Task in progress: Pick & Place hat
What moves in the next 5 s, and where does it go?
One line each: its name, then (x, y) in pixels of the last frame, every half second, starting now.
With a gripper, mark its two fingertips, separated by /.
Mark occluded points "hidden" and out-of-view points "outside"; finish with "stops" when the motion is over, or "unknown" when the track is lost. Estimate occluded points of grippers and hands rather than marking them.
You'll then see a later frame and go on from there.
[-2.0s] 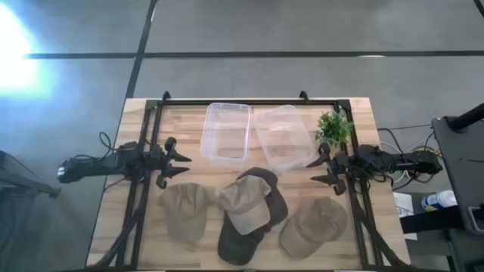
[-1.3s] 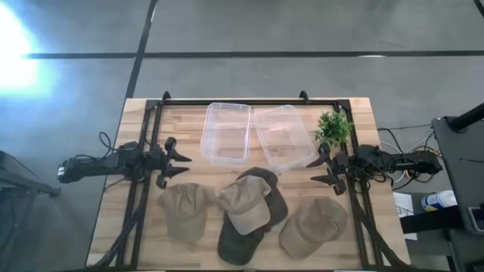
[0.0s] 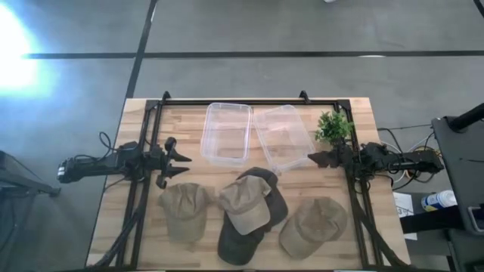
tan cap: (245, 203) (245, 203) (245, 203) (242, 198) (244, 194) (258, 176) (275, 153) (293, 131) (287, 135) (284, 138) (284, 141)
black cap: (243, 230) (243, 230) (243, 230) (240, 227) (247, 227) (250, 227) stops
robot's left gripper: (192, 162)/(190, 169) (192, 162)/(190, 169) (192, 162)/(190, 169) (192, 162)/(190, 169) (192, 162)/(190, 169) (192, 162)/(190, 169) (192, 162)/(190, 169) (192, 162)/(190, 169) (192, 162)/(190, 169) (191, 161)/(189, 160) (190, 158)/(188, 157)
robot's right gripper: (312, 156)/(307, 157) (293, 203)/(297, 204) (261, 227)/(266, 229) (252, 212)/(257, 216) (257, 203)/(258, 203) (274, 168)/(274, 168) (317, 132)/(317, 132) (307, 137)/(307, 137) (282, 148)/(283, 148) (279, 152)/(284, 150) (287, 144)/(295, 140)

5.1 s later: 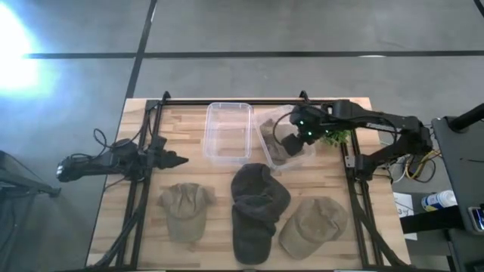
tan cap: (186, 211) (186, 211) (189, 210) (195, 207) (201, 204) (205, 202) (206, 202) (207, 204) (205, 205) (207, 196) (257, 143)
robot's left gripper: (190, 161)/(188, 161) (184, 174)/(185, 178) (173, 209)/(173, 213) (167, 230)/(168, 233) (202, 232)/(203, 236) (193, 203)/(194, 207) (186, 184)/(187, 187) (190, 201)/(190, 204) (195, 212)/(195, 215) (200, 201)/(201, 205) (198, 191)/(199, 195)
robot's right gripper: (288, 146)/(295, 141) (283, 163)/(290, 157) (273, 185)/(278, 177) (255, 205)/(259, 197) (237, 223)/(243, 218) (223, 235)/(230, 232) (217, 230)/(226, 228) (216, 231)/(225, 231) (209, 218)/(217, 217) (217, 205)/(217, 205) (261, 156)/(261, 156)

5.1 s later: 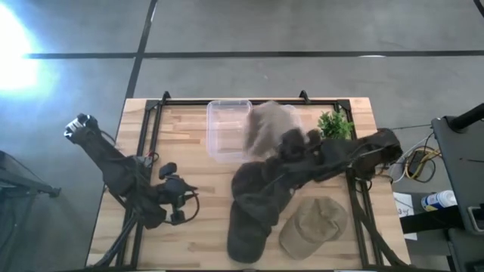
tan cap: (270, 130) (278, 135) (286, 139) (291, 143) (292, 145) stops
black cap: (250, 228) (250, 228) (250, 229) (250, 229) (250, 229) (250, 229) (246, 227) (229, 215) (215, 193) (215, 193) (218, 191)
black cap: (260, 190) (260, 190) (260, 190) (259, 190) (259, 190) (259, 190) (258, 190) (252, 186) (247, 178) stops
robot's left gripper: (198, 189)/(198, 193) (196, 187)/(198, 190) (197, 185)/(198, 189) (197, 185)/(199, 188) (198, 185)/(199, 188) (209, 206)/(209, 209) (198, 223)/(198, 226) (186, 230)/(186, 232) (187, 215)/(190, 216) (183, 213)/(188, 215) (190, 202)/(194, 204)
robot's right gripper: (279, 145)/(279, 145) (296, 135)/(296, 135) (287, 154)/(287, 154) (289, 153)/(291, 152) (287, 150)/(293, 144) (284, 209)/(290, 202) (261, 257)/(264, 249) (220, 233)/(225, 228) (205, 216)/(210, 212) stops

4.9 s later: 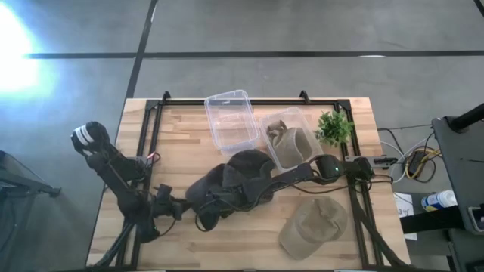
black cap: (218, 191) (219, 190) (219, 189) (219, 188) (216, 190) (206, 176) (200, 148) (210, 140) (220, 132) (220, 130) (216, 130)
clear plastic bin: (231, 122) (231, 122) (231, 122) (231, 122) (231, 122) (231, 122) (231, 123) (229, 124) (227, 125) (221, 125) (216, 125)
robot's left gripper: (189, 202)/(193, 204) (194, 201)/(198, 204) (196, 195)/(199, 198) (198, 189)/(201, 191) (200, 196)/(201, 197) (189, 198)/(189, 198) (188, 139)/(188, 139) (214, 109)/(214, 109) (228, 127)/(229, 127) (218, 131)/(218, 131) (200, 121)/(206, 125)
robot's right gripper: (205, 219)/(211, 215) (201, 222)/(206, 218) (212, 206)/(217, 201) (220, 202)/(224, 198) (221, 201)/(225, 198) (223, 182)/(227, 178) (252, 134)/(258, 131) (258, 144)/(264, 141) (258, 148)/(263, 145) (258, 152)/(263, 150) (258, 153)/(263, 150)

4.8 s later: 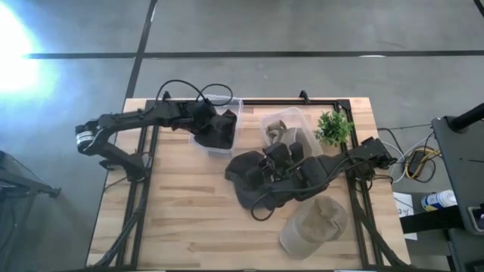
black cap: (250, 180) (250, 180) (250, 180) (235, 189) (220, 198) (219, 201) (220, 214) (221, 222) stops
robot's left gripper: (206, 127)/(210, 129) (200, 115)/(205, 121) (196, 183)/(200, 190) (194, 197)/(198, 202) (191, 207)/(196, 212) (195, 216)/(200, 219) (200, 205)/(206, 208) (204, 202)/(208, 207) (177, 239)/(181, 243) (194, 236)/(198, 237) (199, 224)/(202, 226)
robot's right gripper: (258, 153)/(263, 150) (258, 162)/(263, 159) (263, 198)/(267, 195) (260, 203)/(264, 201) (227, 214)/(230, 212) (225, 205)/(228, 202) (215, 226)/(217, 224) (218, 224)/(221, 220) (225, 223)/(228, 220) (226, 224)/(229, 221) (223, 225)/(226, 223)

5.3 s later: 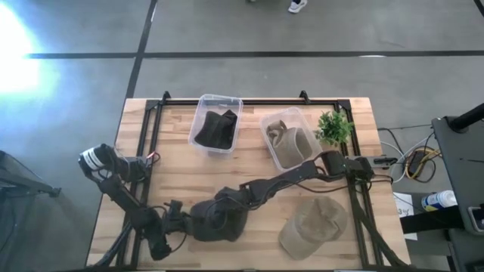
tan cap: (314, 227) (314, 227) (314, 227) (314, 227) (314, 227) (309, 231) (287, 226) (260, 215) (240, 211) (239, 216) (243, 196)
black cap: (216, 130) (216, 130) (216, 130) (214, 129) (207, 130) (203, 131) stops
black cap: (218, 220) (209, 179) (211, 121) (214, 117) (209, 126) (207, 129) stops
clear plastic bin: (216, 125) (216, 125) (216, 125) (213, 125) (204, 125) (200, 127) stops
robot's left gripper: (203, 217)/(205, 218) (197, 188)/(197, 188) (204, 114)/(204, 114) (218, 112)/(218, 112) (215, 125)/(216, 125) (214, 116)/(216, 117) (204, 125)/(209, 129) (205, 210)/(209, 209) (207, 213)/(211, 211) (220, 206)/(223, 206) (225, 189)/(225, 189)
robot's right gripper: (218, 226)/(221, 223) (242, 192)/(245, 188) (263, 172)/(267, 169) (280, 169)/(284, 168) (304, 212)/(308, 210) (310, 239)/(314, 236) (286, 234)/(289, 233) (250, 213)/(252, 214) (234, 215)/(237, 215) (226, 220)/(229, 219) (261, 214)/(264, 212)

